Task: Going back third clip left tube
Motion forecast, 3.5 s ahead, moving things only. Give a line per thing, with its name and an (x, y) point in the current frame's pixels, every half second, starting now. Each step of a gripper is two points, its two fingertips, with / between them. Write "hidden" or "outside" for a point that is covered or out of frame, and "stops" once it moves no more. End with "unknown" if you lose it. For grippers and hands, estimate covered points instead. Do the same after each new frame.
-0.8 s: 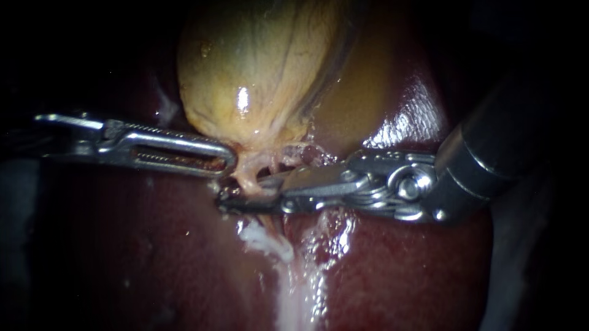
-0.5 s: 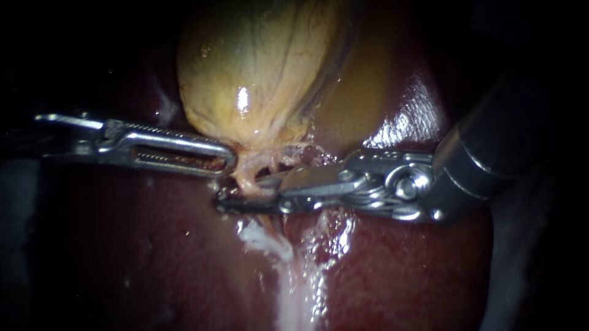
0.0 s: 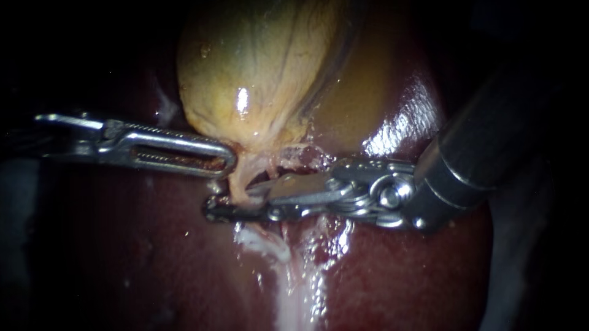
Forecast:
white surgical clip: (229, 203) (238, 202) (244, 201) (243, 201) (244, 201) (245, 199) (249, 200) (253, 201)
right gripper: (205, 212)/(209, 200) (224, 223)/(237, 193) (238, 232)/(258, 188) (232, 234)/(256, 191) (230, 238)/(256, 195) (261, 235)/(278, 192) (300, 230)/(309, 179) (340, 225)/(340, 167)

